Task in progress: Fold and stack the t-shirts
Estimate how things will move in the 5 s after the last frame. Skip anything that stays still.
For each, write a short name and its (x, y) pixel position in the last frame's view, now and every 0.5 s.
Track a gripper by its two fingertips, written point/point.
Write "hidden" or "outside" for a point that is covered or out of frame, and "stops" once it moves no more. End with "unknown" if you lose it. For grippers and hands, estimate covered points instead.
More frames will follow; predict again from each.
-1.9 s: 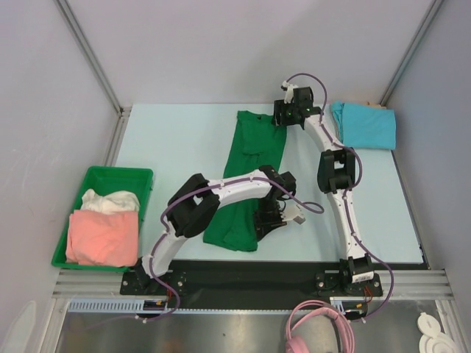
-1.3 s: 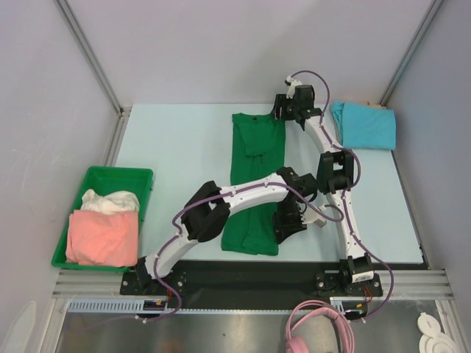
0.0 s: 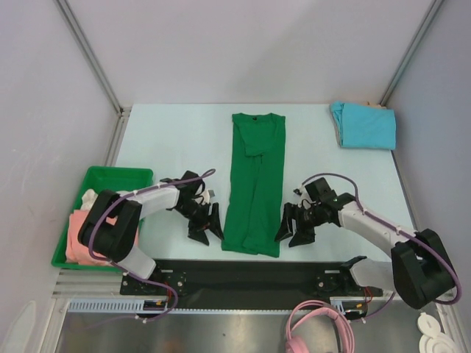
green t-shirt: (255, 184) (255, 184) (255, 184) (256, 182) (258, 175) (258, 166) (258, 160) stops
robot's left gripper: (210, 243)/(223, 239) (219, 240)/(228, 237) (226, 244)/(231, 243) (230, 243)/(230, 243) (236, 217)/(236, 217) (235, 197)/(235, 197) (237, 177)/(237, 177) (228, 164)/(239, 161) (223, 179)/(236, 174) (228, 194)/(237, 188) (233, 196)/(236, 194)
robot's right gripper: (275, 240)/(288, 244) (277, 245)/(287, 250) (274, 251)/(280, 254) (280, 248)/(280, 248) (283, 227)/(283, 227) (284, 205)/(284, 205) (285, 177)/(285, 177) (280, 160)/(285, 163) (279, 193)/(289, 198) (274, 198)/(283, 203) (276, 200)/(278, 201)

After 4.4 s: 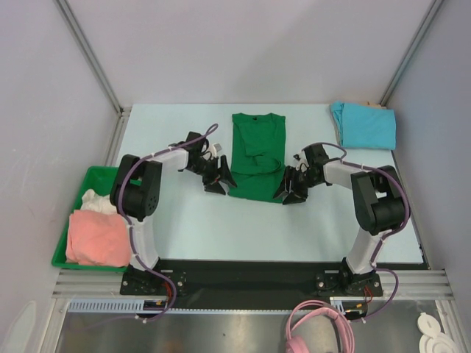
green t-shirt: (258, 157) (258, 157) (258, 157) (260, 159) (261, 160) (261, 150) (261, 147) (261, 147) (261, 147) (261, 147) (265, 146)
robot's left gripper: (226, 193)/(236, 187) (231, 197)/(237, 193) (235, 194)/(235, 194) (237, 182)/(237, 182) (234, 187)/(234, 187) (241, 133)/(241, 133) (226, 121)/(241, 121) (249, 148)/(256, 144) (252, 165)/(259, 159) stops
robot's right gripper: (274, 198)/(283, 202) (275, 198)/(280, 201) (280, 197)/(280, 197) (286, 193)/(286, 193) (287, 191)/(287, 191) (287, 139)/(287, 139) (283, 131)/(296, 135) (283, 144)/(295, 150) (279, 142)/(289, 148) (275, 142)/(285, 147) (276, 148)/(277, 148)

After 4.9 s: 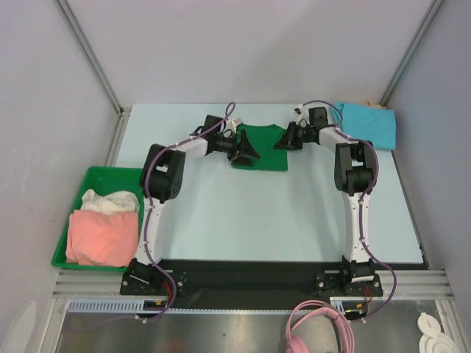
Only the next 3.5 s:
green t-shirt: (261, 147) (296, 138) (323, 131) (351, 123) (372, 116) (371, 120) (368, 125) (368, 126)
robot's left gripper: (253, 164)/(260, 158) (232, 138)/(242, 137) (231, 144)/(241, 144) (235, 147)/(246, 148) (242, 149)/(253, 152) (244, 151)/(255, 154) (245, 152)/(256, 156) (226, 139)/(245, 148)
robot's right gripper: (275, 149)/(276, 149) (311, 131)/(311, 131) (350, 122)/(350, 122) (368, 112)/(368, 112) (389, 106)/(389, 106) (391, 108)/(391, 108) (387, 112)/(401, 110) (365, 97)/(392, 93)

